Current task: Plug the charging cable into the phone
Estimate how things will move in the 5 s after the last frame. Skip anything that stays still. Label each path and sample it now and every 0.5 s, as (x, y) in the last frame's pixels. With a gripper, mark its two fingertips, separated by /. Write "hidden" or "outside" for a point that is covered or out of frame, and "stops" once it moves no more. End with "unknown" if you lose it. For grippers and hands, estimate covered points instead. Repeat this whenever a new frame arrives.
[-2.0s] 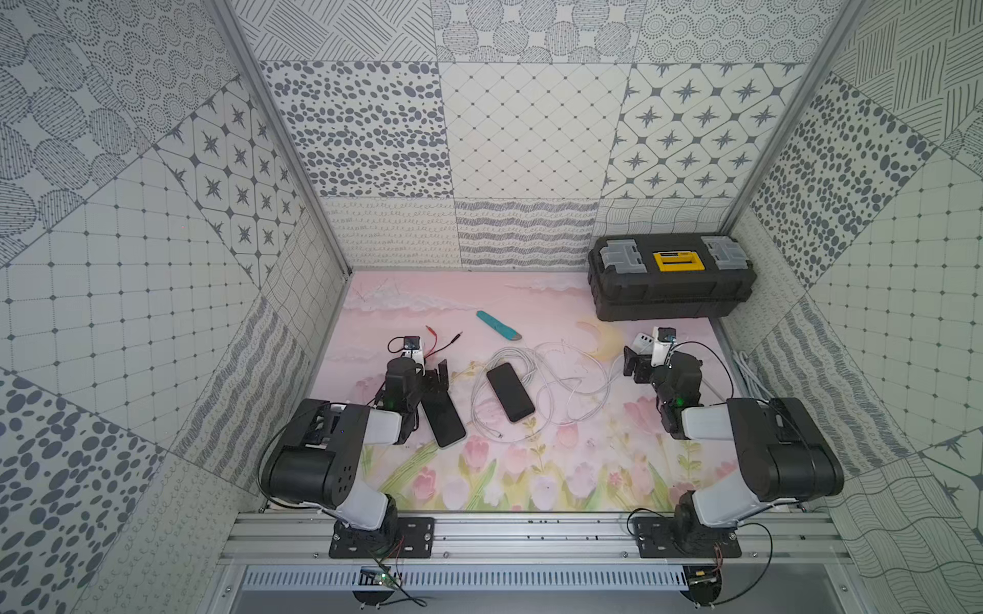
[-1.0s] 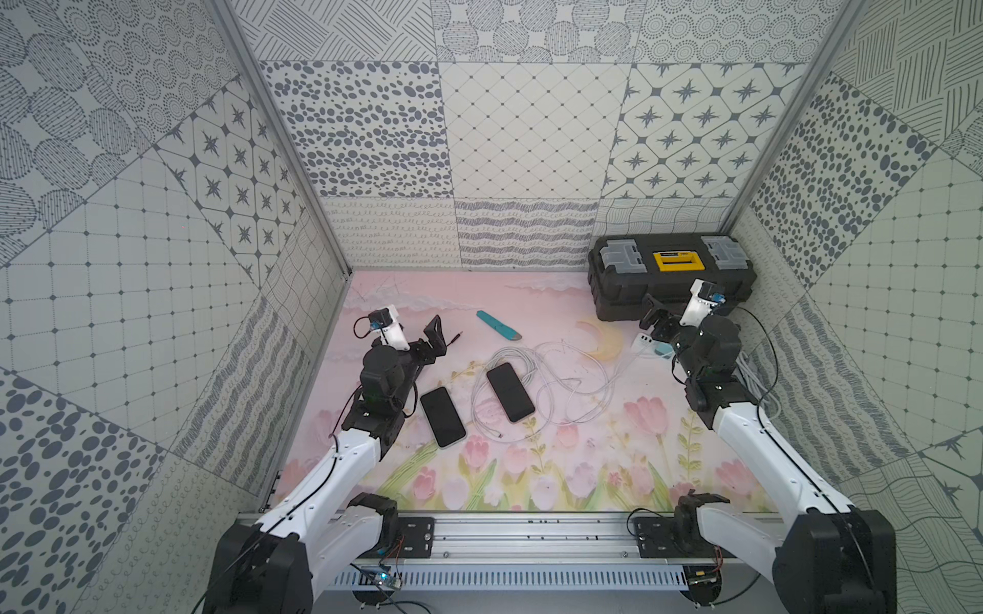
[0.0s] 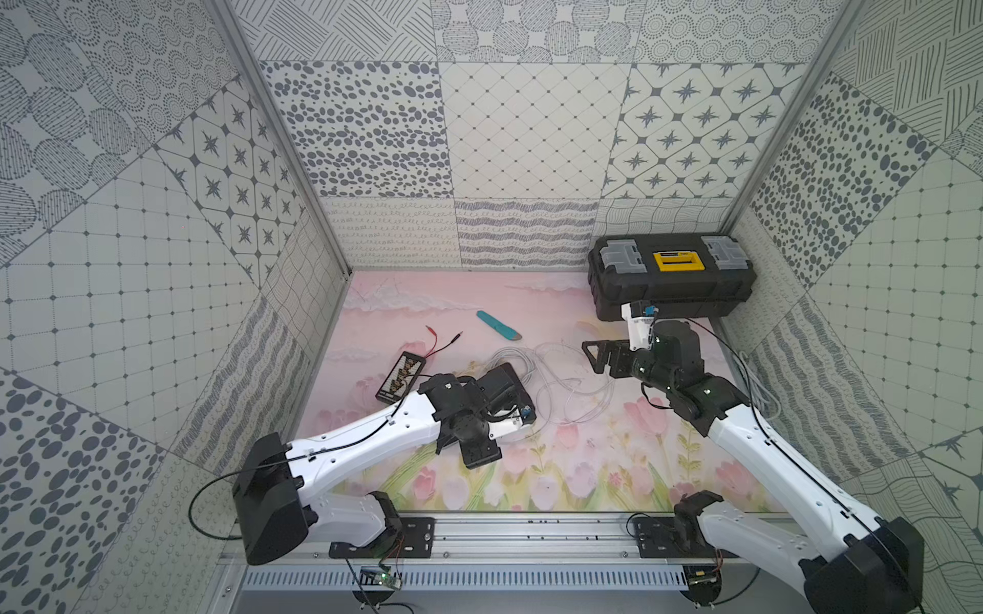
robot's left gripper: (483, 431)/(491, 459) (494, 434)/(494, 449) (500, 423)/(499, 437) (498, 425)/(498, 436) (502, 420)/(502, 422) (519, 373)/(520, 375) (511, 339)/(512, 340) (504, 314)/(505, 314) (504, 330)/(505, 331) (502, 335)/(503, 336) (499, 335)/(505, 343)
robot's right gripper: (583, 345)/(614, 344) (582, 354)/(613, 353) (581, 358)/(612, 357) (580, 360)/(611, 359) (579, 360)/(610, 359) (566, 362)/(590, 357) (522, 388)/(531, 365) (503, 350)/(506, 326) (500, 350)/(500, 340) stops

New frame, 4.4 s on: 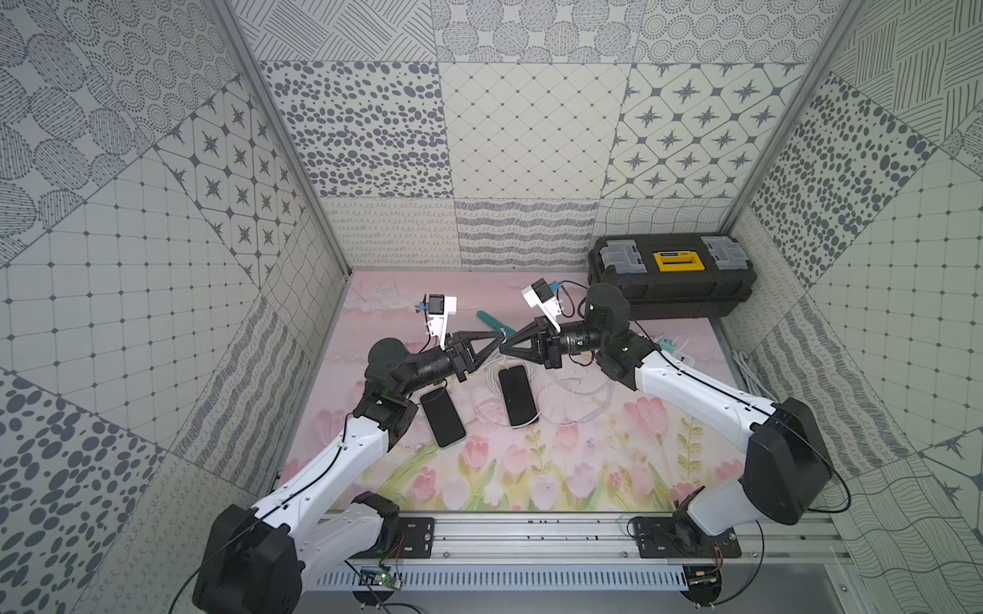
black smartphone: (442, 416) (442, 416) (442, 416) (442, 416) (442, 416) (442, 416) (442, 416) (442, 416) (442, 414) (445, 403) (447, 387)
robot's left gripper: (503, 335)/(504, 335) (500, 335)/(504, 339) (475, 329)/(486, 329) (447, 425)/(468, 405) (427, 438)/(461, 413) (424, 425)/(459, 406) (422, 427)/(458, 412) (429, 427)/(458, 414) (431, 427)/(458, 414) (431, 406)/(458, 392) (436, 395)/(461, 376)
robot's right gripper: (500, 349)/(499, 347) (499, 350)/(499, 348) (504, 357)/(504, 355) (507, 375)/(507, 373) (507, 379)/(507, 377) (507, 380)/(508, 379) (507, 381)/(507, 380) (507, 383)/(507, 382) (509, 383)/(509, 381) (508, 387)/(509, 385) (484, 423)/(485, 422)

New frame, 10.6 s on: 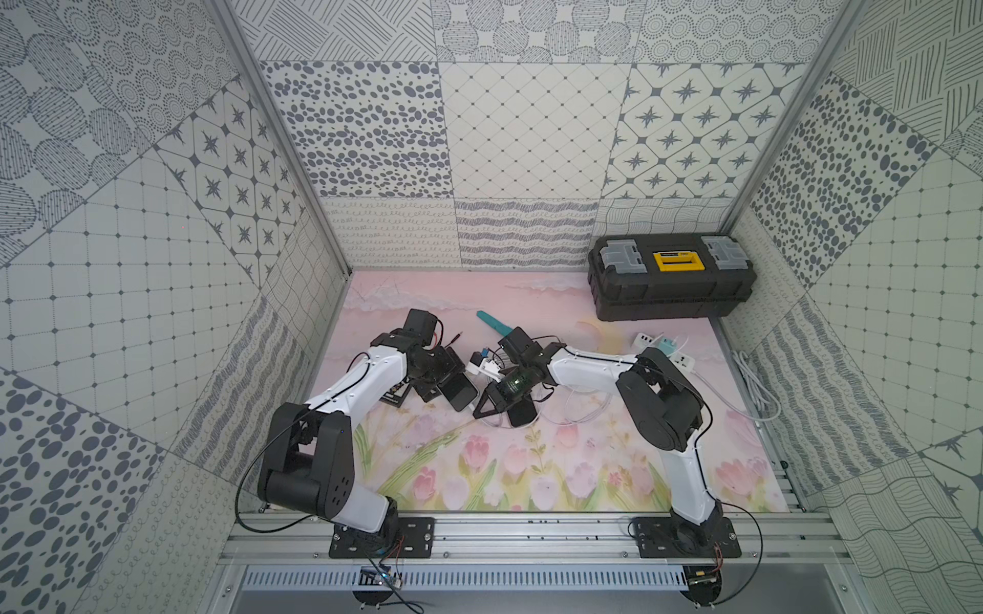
black smartphone: (452, 384) (452, 391) (445, 404) (439, 413) stops
robot's left gripper: (442, 392)/(464, 372) (443, 399)/(466, 379) (434, 414)/(458, 394) (427, 424)/(452, 406) (420, 427)/(452, 404) (445, 398)/(478, 380) (469, 394)/(497, 380) (444, 408)/(472, 389) (442, 411)/(470, 392) (442, 411)/(470, 392) (448, 396)/(476, 380)
robot's right gripper: (475, 415)/(476, 414) (468, 398)/(475, 393) (484, 392)/(496, 384) (493, 385)/(511, 376) (494, 384)/(515, 374) (520, 358)/(543, 355) (513, 354)/(531, 356) (512, 357)/(522, 359) stops

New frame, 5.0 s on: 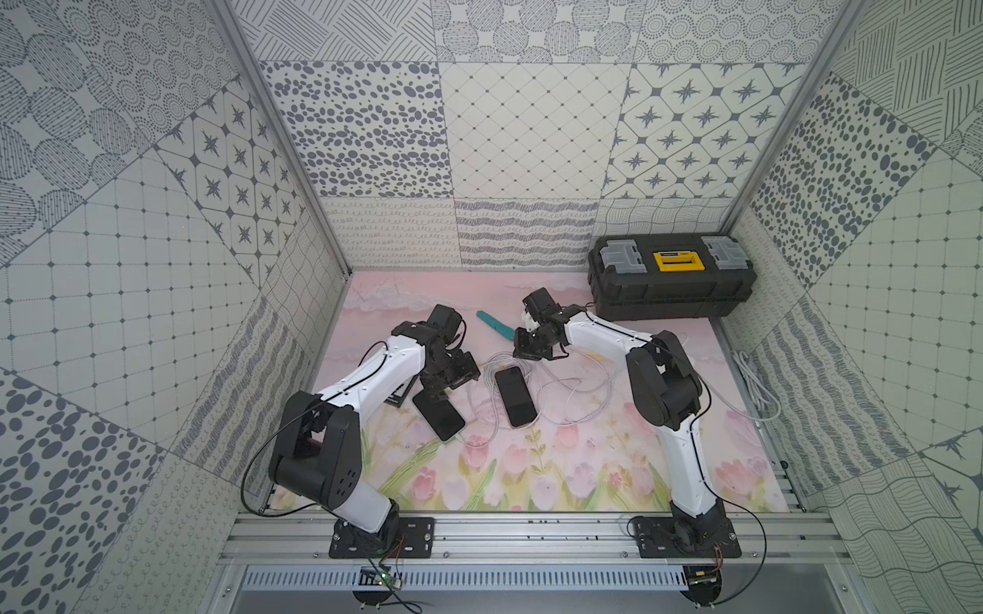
robot's left gripper: (448, 396)/(476, 380) (451, 389)/(479, 375) (471, 357)/(497, 355) (478, 366)/(496, 369) (484, 364)/(486, 364) (480, 352)/(480, 353) (469, 342)/(469, 341) (468, 342)/(468, 341) (463, 349)/(477, 336) (461, 364)/(476, 350) (468, 353)/(473, 348)
robot's right gripper: (513, 355)/(518, 356) (513, 357)/(513, 357) (515, 345)/(523, 347) (526, 347)/(534, 349) (527, 354)/(535, 357) (522, 353)/(530, 356) (465, 369)/(477, 363) (464, 368)/(473, 363) (466, 379)/(467, 378) (472, 401)/(472, 400) (472, 409)/(473, 408)

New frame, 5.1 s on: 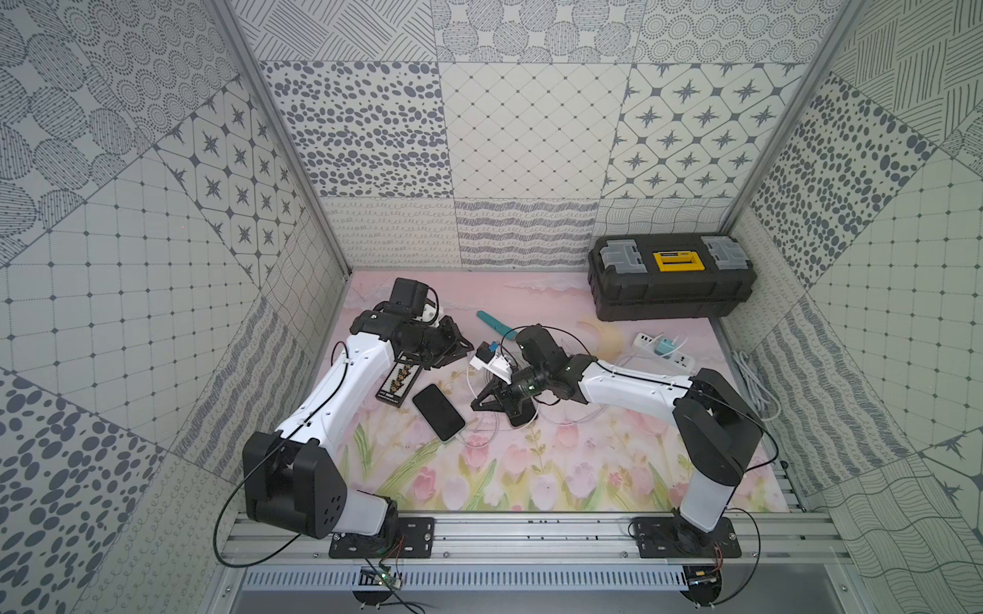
robot's left gripper: (468, 352)/(473, 348) (468, 352)/(472, 348) (468, 350)/(470, 348) (464, 354)/(466, 352) (464, 352)/(466, 352) (465, 347)/(467, 346) (467, 351)/(468, 350) (467, 351)/(469, 350) (449, 350)/(475, 338) (445, 369)/(473, 348) (494, 402)/(528, 388)
robot's right gripper: (472, 409)/(473, 408) (472, 409)/(473, 408) (472, 410)/(473, 409) (468, 384)/(472, 374) (464, 367)/(462, 363) (463, 368)/(462, 367) (463, 366)/(463, 365) (464, 365)/(464, 364) (465, 369)/(465, 368) (501, 410)/(501, 409) (521, 420)/(522, 419)

